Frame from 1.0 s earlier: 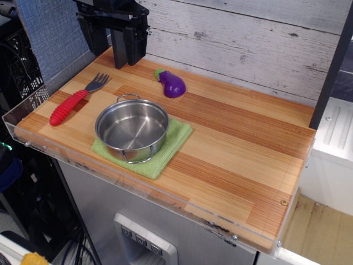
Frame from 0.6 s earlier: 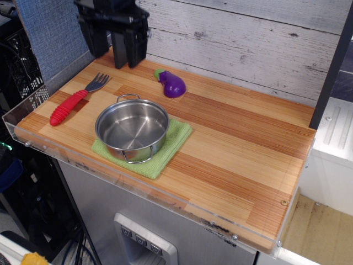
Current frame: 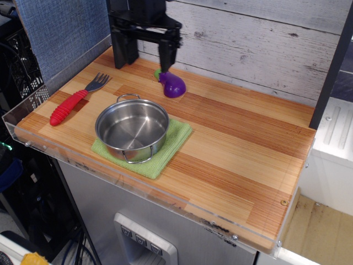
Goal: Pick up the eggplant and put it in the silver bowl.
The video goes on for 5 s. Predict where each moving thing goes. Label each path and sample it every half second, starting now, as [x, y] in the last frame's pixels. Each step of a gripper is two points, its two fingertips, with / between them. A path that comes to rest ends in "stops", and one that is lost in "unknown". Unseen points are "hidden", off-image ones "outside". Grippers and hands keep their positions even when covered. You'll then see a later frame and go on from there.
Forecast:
purple toy eggplant: [172, 84] [172, 84] [172, 84] [171, 83] [172, 82] [169, 78] [158, 59] [156, 53] [143, 82] [132, 109] [126, 135]
black robot gripper: [130, 63]/[165, 72] [150, 65]/[183, 73] [157, 72]/[189, 80] [154, 86]/[185, 94] [159, 87]/[184, 93] [157, 83]/[182, 89] [145, 65]/[172, 67] [142, 60]/[171, 63] [130, 86]/[158, 94] [118, 112]/[146, 122] [113, 139]/[138, 150]

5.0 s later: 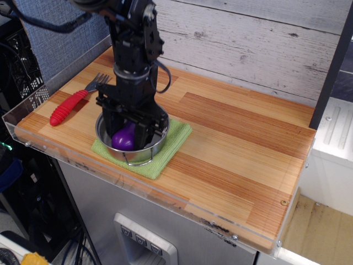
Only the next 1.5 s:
black robot gripper: [113, 139]/[138, 150] [109, 122]/[139, 133] [106, 88]/[141, 100] [104, 45]/[141, 55]

